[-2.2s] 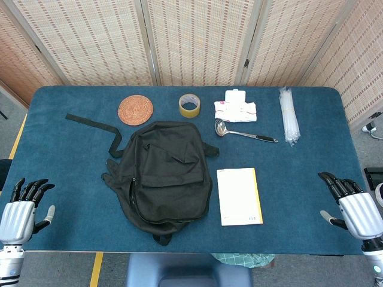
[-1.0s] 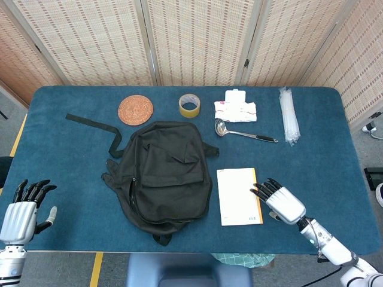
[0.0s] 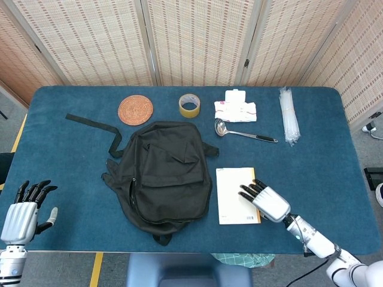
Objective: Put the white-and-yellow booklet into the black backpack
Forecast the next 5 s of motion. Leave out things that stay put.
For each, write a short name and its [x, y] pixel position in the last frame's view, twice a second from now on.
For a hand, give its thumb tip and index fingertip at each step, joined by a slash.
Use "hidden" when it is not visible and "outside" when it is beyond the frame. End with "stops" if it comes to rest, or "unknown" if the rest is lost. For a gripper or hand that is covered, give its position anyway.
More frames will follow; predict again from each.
white-and-yellow booklet: [238, 196] [227, 189] [217, 184] [215, 184] [214, 183] [219, 180] [241, 169] [261, 152] [264, 154] [265, 154] [267, 154]
left robot hand: [56, 208]/[57, 188] [55, 208]/[56, 187] [57, 208]/[58, 188] [57, 209]/[58, 188] [58, 209]/[60, 188] [67, 202]/[70, 182] [97, 193]/[105, 174] [130, 206]/[142, 186] [149, 219]/[163, 200] [156, 221]/[169, 200] [161, 219]/[171, 202]
right robot hand: [259, 212]/[239, 193] [245, 206]/[233, 191] [230, 203]/[218, 191] [225, 203]/[212, 191] [225, 202]/[217, 192] [234, 197]/[228, 188] [260, 185]/[255, 173] [284, 175]/[280, 162] [286, 175]/[282, 161] [288, 175]/[283, 160] [290, 175]/[285, 161]

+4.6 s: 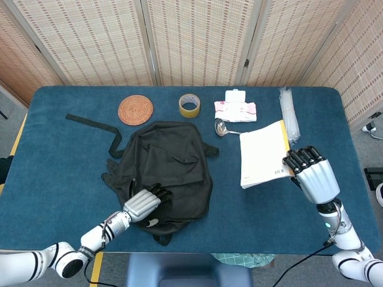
white-and-yellow booklet: [266, 154] [267, 154] [262, 163] [242, 192] [211, 219] [181, 217] [172, 201] [168, 191] [165, 185] [166, 184] [168, 185]
left robot hand: [157, 221]/[170, 199] [163, 218]/[171, 202] [166, 207]/[171, 195] [166, 181]/[168, 168] [165, 157]/[166, 144] [165, 150]/[165, 139] [163, 150]/[163, 138] [162, 153]/[162, 140] [161, 154]/[161, 142] [158, 155]/[158, 143] [155, 160]/[154, 144]
right robot hand: [288, 175]/[284, 160] [290, 175]/[286, 161] [287, 184]/[283, 170] [273, 209]/[267, 196] [244, 229]/[237, 217] [208, 224]/[202, 212] [195, 209]/[188, 197] [185, 199]/[177, 189] [180, 193]/[171, 184] [185, 192]/[173, 178] [205, 198]/[189, 179]

